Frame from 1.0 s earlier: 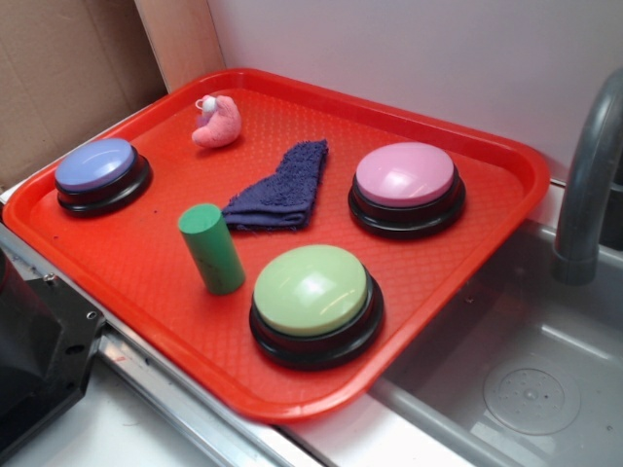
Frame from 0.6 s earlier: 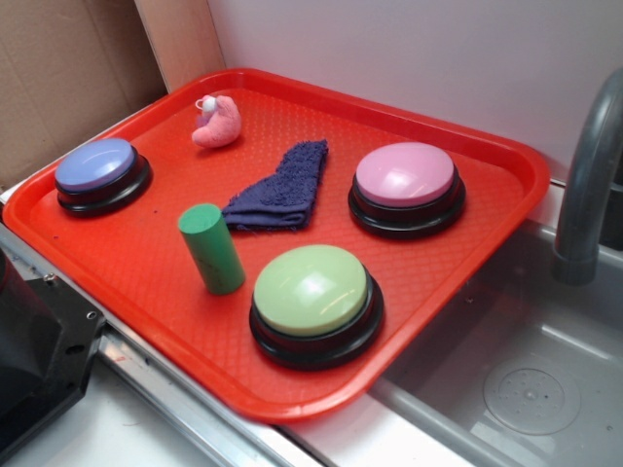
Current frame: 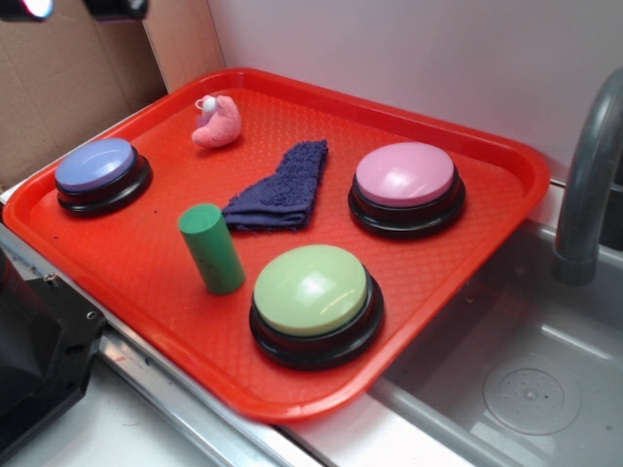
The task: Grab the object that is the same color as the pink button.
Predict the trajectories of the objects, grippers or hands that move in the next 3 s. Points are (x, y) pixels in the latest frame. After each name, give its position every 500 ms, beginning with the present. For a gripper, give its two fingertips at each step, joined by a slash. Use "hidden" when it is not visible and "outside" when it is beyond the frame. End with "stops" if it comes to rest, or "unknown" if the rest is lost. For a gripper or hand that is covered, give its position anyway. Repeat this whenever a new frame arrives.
pink plush toy: (218, 123) (218, 123) (218, 123) (220, 121) (213, 125) (187, 64) (162, 2)
robot's right gripper: (54, 22)/(130, 19) (111, 61)/(182, 53) (154, 110)/(217, 104) (199, 94)/(258, 87) (198, 134)/(255, 127) (200, 124)/(239, 120) (192, 17)/(218, 23)

